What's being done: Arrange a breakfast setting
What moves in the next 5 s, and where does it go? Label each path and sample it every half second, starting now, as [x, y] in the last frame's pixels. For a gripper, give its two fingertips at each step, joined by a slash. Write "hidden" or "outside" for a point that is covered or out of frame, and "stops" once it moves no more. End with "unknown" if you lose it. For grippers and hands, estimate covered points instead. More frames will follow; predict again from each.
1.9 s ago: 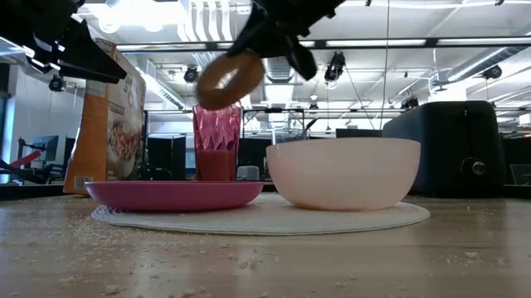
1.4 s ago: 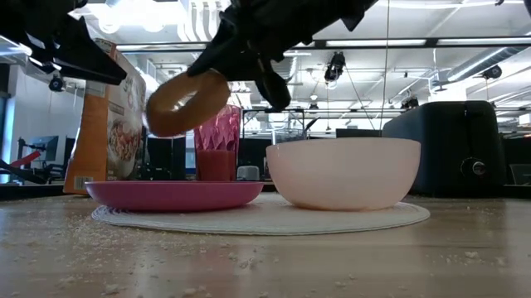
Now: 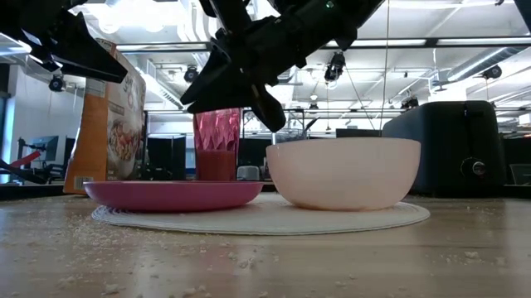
robot's left gripper: [123, 78]/[126, 72] [123, 78]/[126, 72] [128, 57]/[129, 50] [127, 53]/[128, 47] [130, 37]/[132, 31] [132, 24]/[136, 16] stops
robot's right gripper: [189, 85]/[192, 90] [211, 45]/[217, 61] [331, 77]/[348, 90] outside outside outside outside outside outside outside outside

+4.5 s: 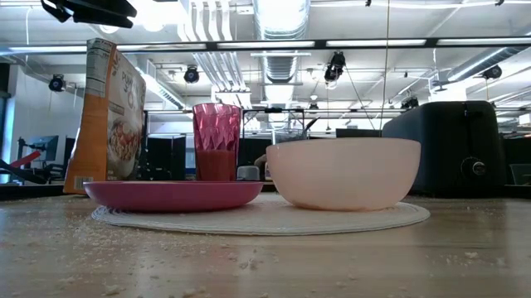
dark red pear: hidden hidden hidden [413, 0] [363, 50] [300, 112] [275, 139] [270, 152] [267, 165] [265, 177] [265, 179]
robot's right gripper: outside outside outside outside [365, 55]/[375, 60] [300, 104]/[310, 106] [277, 130]/[288, 133] [267, 140]/[278, 144] [264, 141]/[275, 145] [261, 142]/[274, 148] [261, 129]/[275, 135]

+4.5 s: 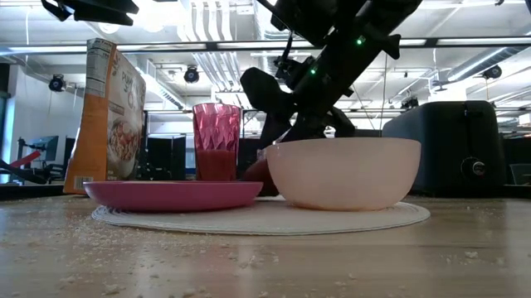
robot's left gripper: [134, 21]/[139, 11] [134, 21]/[139, 11] [134, 20]/[139, 10] [134, 17]/[139, 6] [135, 6]/outside stops
robot's right gripper: [261, 142]/[274, 148] [261, 129]/[275, 135] [280, 95]/[291, 102] [292, 105]/[304, 110] [299, 101]/[315, 109] [309, 112]/[325, 119] [308, 121]/[323, 127] [304, 121]/[319, 126] [309, 122]/[315, 124] [309, 120]/[311, 120] [308, 117]/[308, 117]

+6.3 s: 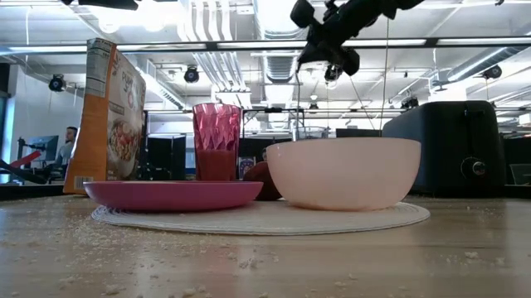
teal spoon: [298, 104] [291, 88] [272, 61] [245, 39] [218, 26] [204, 13] [196, 5] [196, 5] [197, 4] hidden hidden
robot's left gripper: [138, 7]/outside [138, 4]/outside outside outside outside outside outside outside outside outside outside
robot's right gripper: [306, 62]/[306, 62] [311, 49]/[311, 49] [291, 16]/[291, 16] outside outside outside outside outside outside outside outside

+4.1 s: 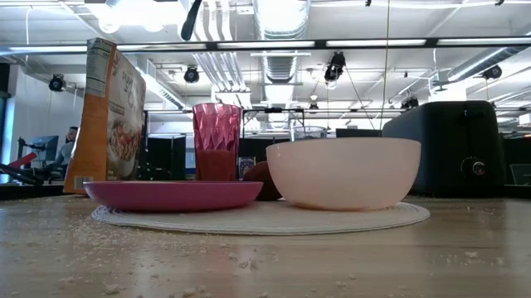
teal spoon: [197, 3] hidden hidden hidden hidden hidden hidden hidden [345, 41] [407, 90] [442, 138]
robot's left gripper: outside outside outside outside outside outside outside outside outside [221, 19]/[220, 5] [196, 3]/outside
robot's right gripper: outside outside outside outside outside outside outside outside [326, 34]/[326, 34] [389, 103]/[389, 103] [423, 160]/[423, 160]

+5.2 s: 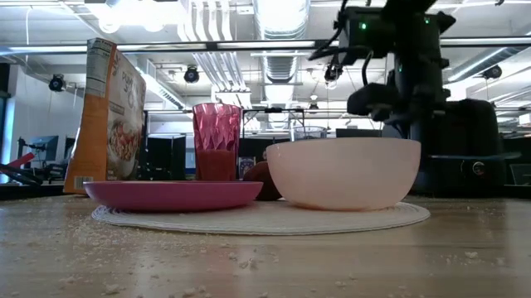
teal spoon: [450, 156] [444, 192] [433, 190] [432, 206] stops
robot's right gripper: [415, 175]/[415, 175] [408, 208]/[408, 208] [392, 203]/[393, 203] [386, 201]/[393, 205] [386, 155]/[392, 160] [385, 93]/[386, 97] [389, 47]/[387, 51] [402, 74]/[399, 78] [400, 89]/[398, 93] [401, 90]/[398, 94] [417, 107]/[415, 111]

